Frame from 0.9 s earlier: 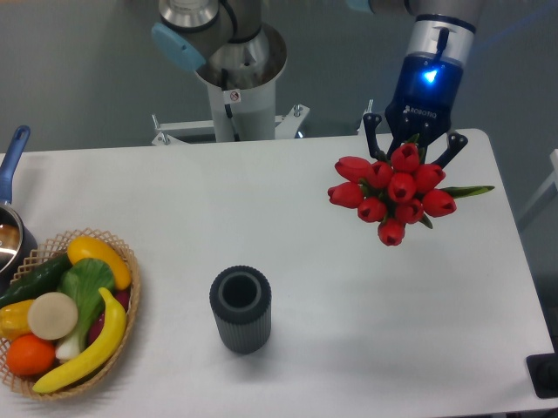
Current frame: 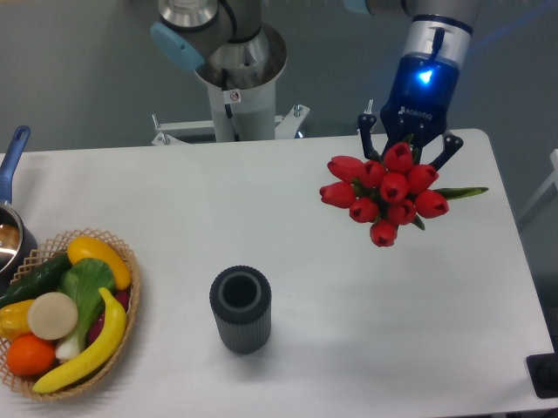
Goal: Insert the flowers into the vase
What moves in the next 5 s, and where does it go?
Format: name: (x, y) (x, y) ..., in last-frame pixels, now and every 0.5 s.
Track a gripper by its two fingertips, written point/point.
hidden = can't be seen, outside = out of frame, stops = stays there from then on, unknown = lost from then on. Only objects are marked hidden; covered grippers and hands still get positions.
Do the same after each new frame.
red tulip bouquet: (387, 192) (337, 179) (265, 176) (241, 162) (217, 175) (220, 189) (232, 203) (243, 220) (249, 237) (251, 251) (253, 263)
gripper: (401, 202)/(376, 195) (353, 201)/(328, 190) (281, 215)/(260, 200) (254, 199)/(234, 181) (223, 216)/(206, 197) (222, 229)/(206, 209) (231, 238)/(215, 218) (246, 256)/(230, 235) (250, 268)/(234, 248) (249, 278)/(233, 257) (253, 290)/(238, 270)

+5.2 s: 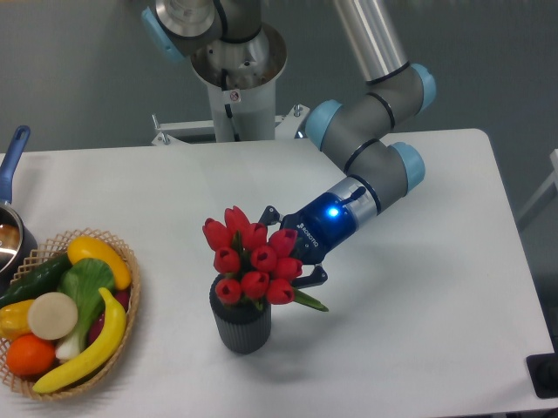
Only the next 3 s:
red tulip bouquet: (254, 268) (251, 271) (255, 274) (239, 283) (232, 288) (228, 291) (228, 291)
gripper: (254, 293)/(239, 273) (252, 294)/(236, 272) (262, 300)/(234, 263) (275, 302)/(238, 257) (289, 292)/(250, 250) (388, 228)/(335, 203) (483, 117)/(422, 117)

